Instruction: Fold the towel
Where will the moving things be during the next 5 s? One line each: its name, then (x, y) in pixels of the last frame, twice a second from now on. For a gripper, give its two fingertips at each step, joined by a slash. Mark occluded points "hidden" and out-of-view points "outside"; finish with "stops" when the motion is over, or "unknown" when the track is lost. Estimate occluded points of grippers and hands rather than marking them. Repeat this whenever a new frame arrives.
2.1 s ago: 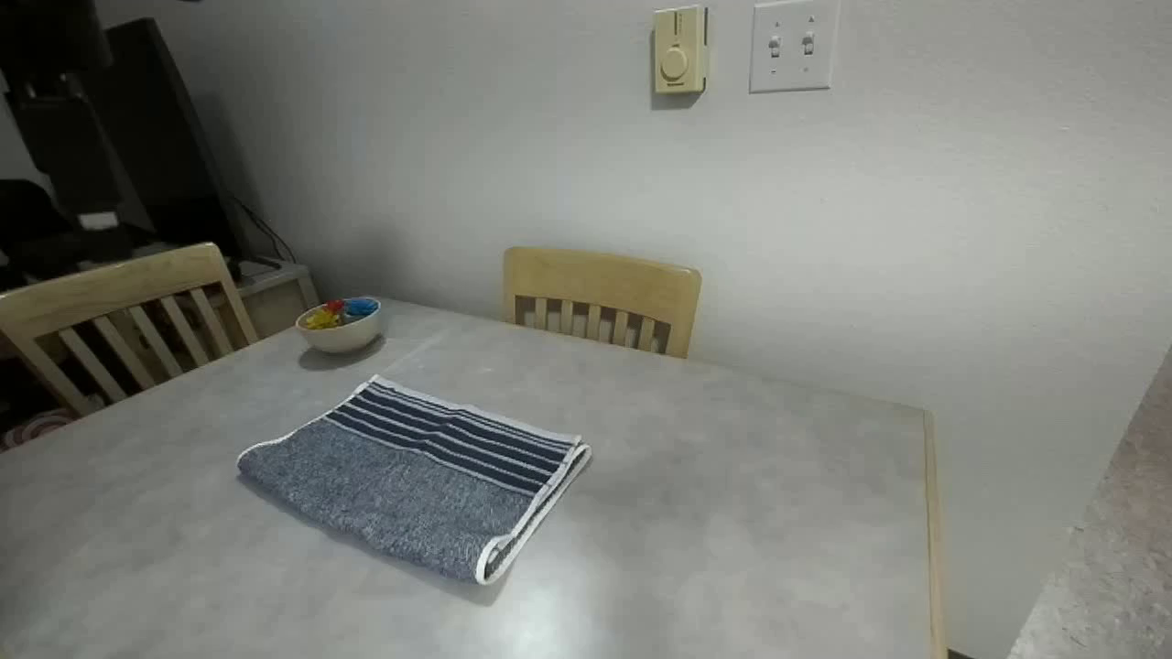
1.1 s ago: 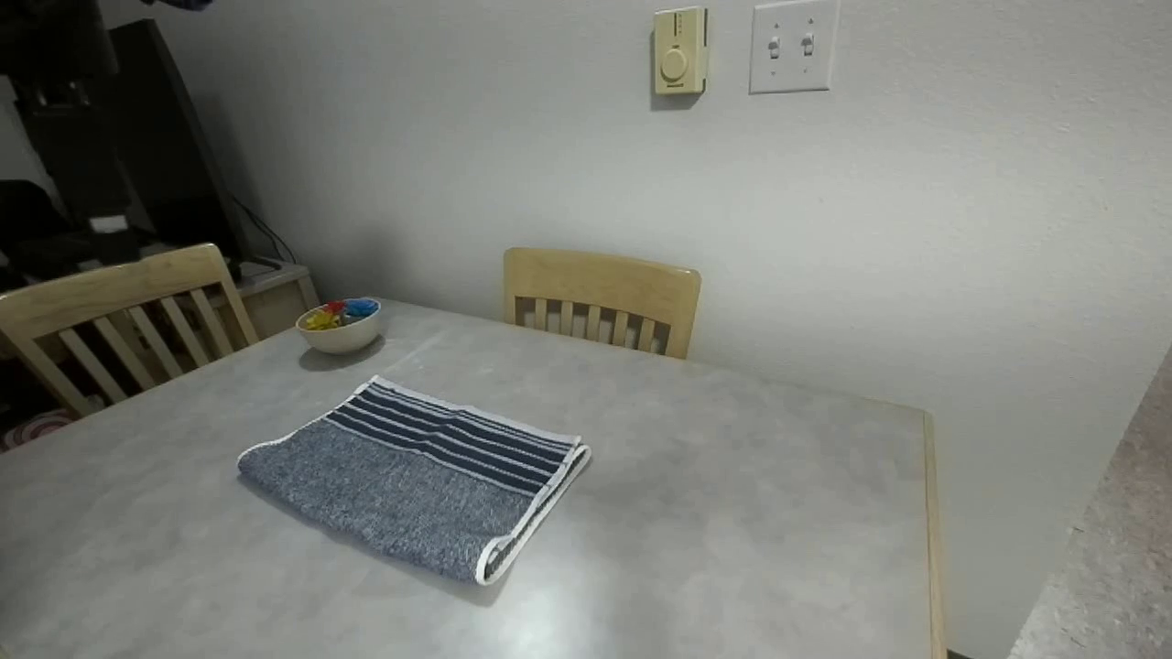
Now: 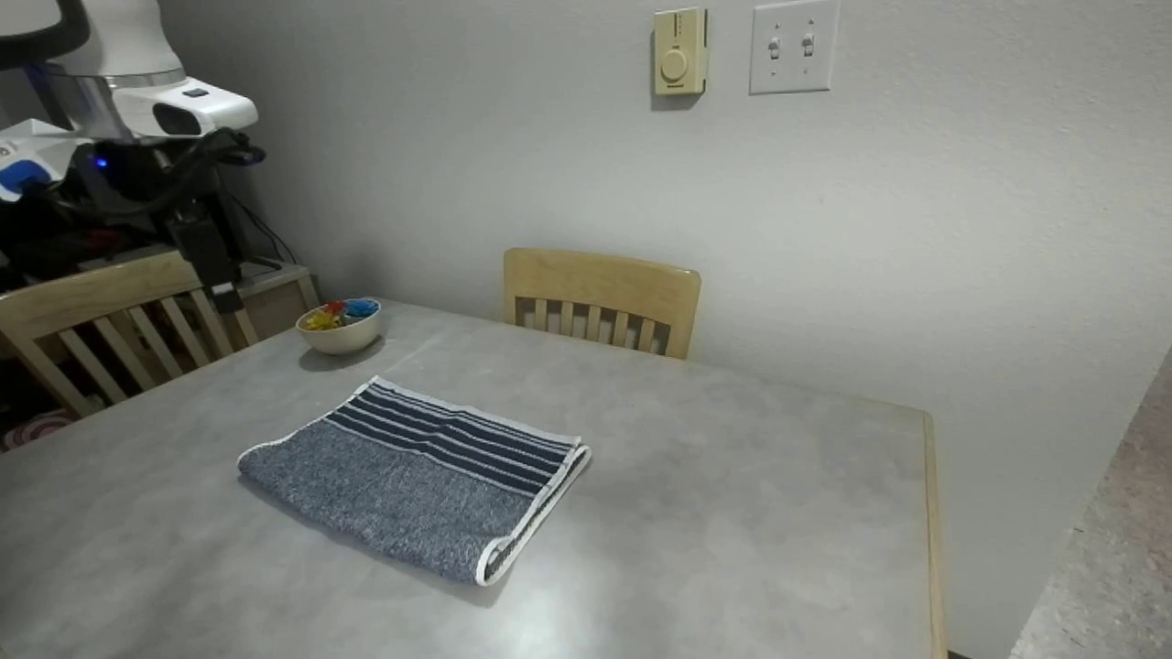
gripper: (234, 305)/(214, 276) (251, 310)/(234, 278) (300, 349)/(273, 330) (311, 370)/(282, 353) (327, 380)/(305, 369) (341, 408)/(313, 399) (347, 413)/(311, 416) (362, 408)/(327, 409) (360, 407)/(332, 407) (351, 418)/(332, 416) (346, 419)/(333, 417)

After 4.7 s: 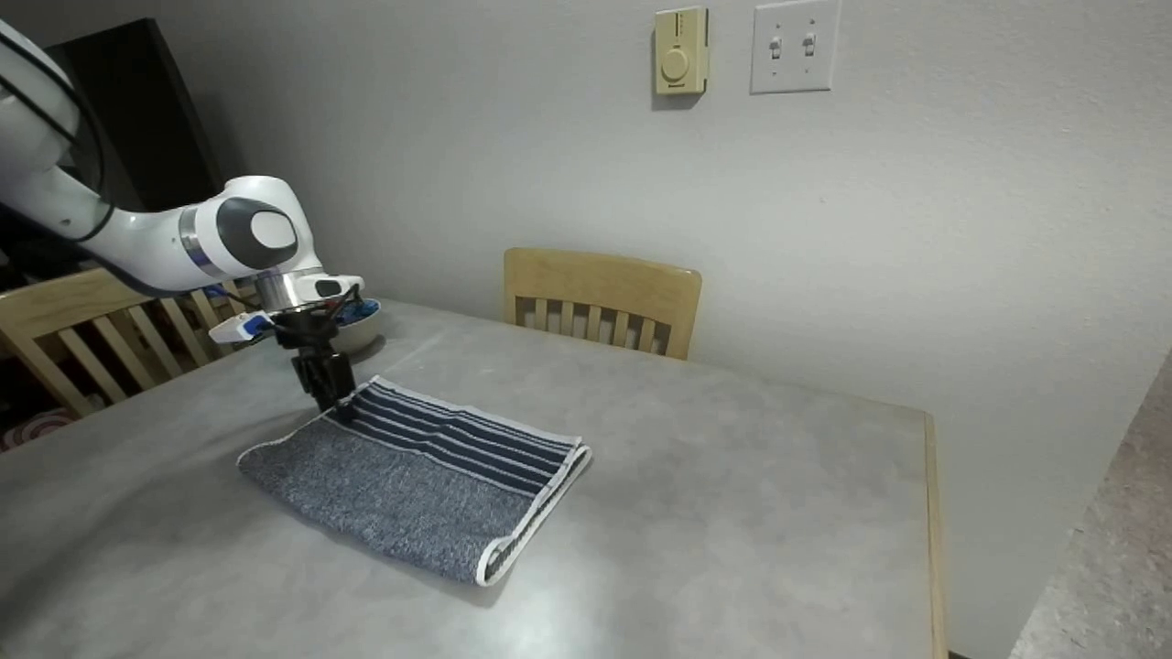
blue striped towel: (418, 476) (416, 475) (397, 463) (371, 444) (359, 430) (358, 434) (370, 444) (395, 452) (417, 463) (437, 487) (461, 517)
gripper: (349, 419)/(333, 416) (340, 421)/(333, 419) (321, 418)/(319, 418) (296, 385)/(293, 385) (292, 348)/(288, 348) (303, 338)/(298, 338) (347, 350)/(342, 351) (417, 363)/(412, 363) (446, 367)/(441, 367) (439, 372)/(434, 370) (482, 381)/(453, 374)

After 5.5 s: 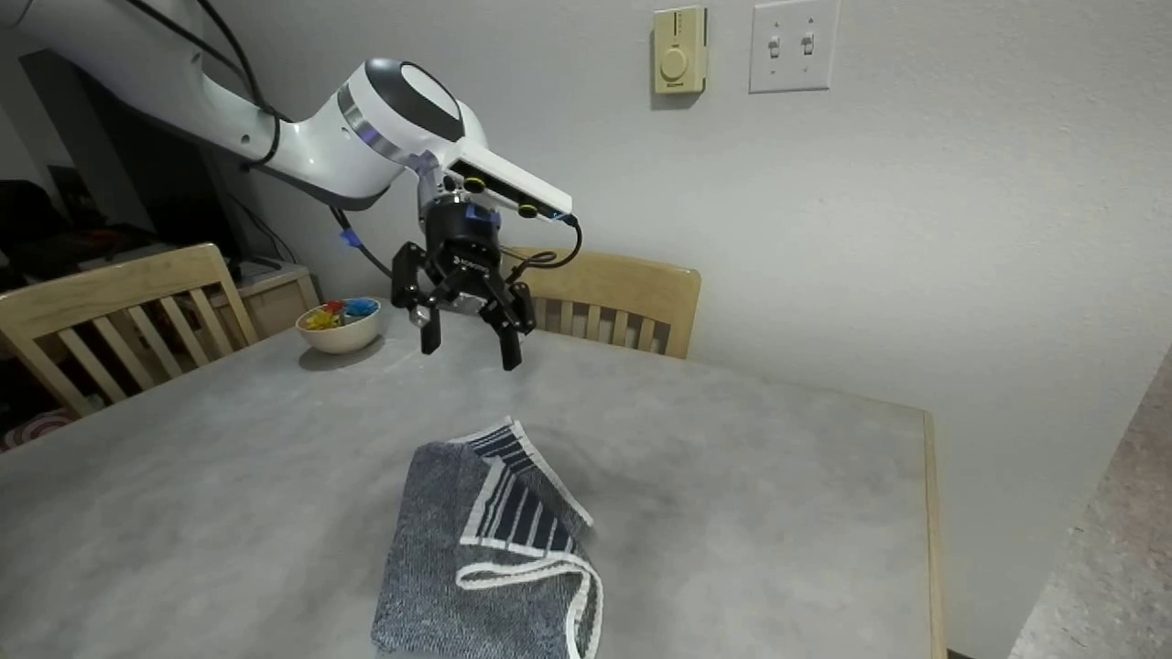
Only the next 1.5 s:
gripper: (510, 367)/(436, 351) (465, 354)/(373, 338) (437, 307)/(348, 297) (424, 281)/(348, 280)

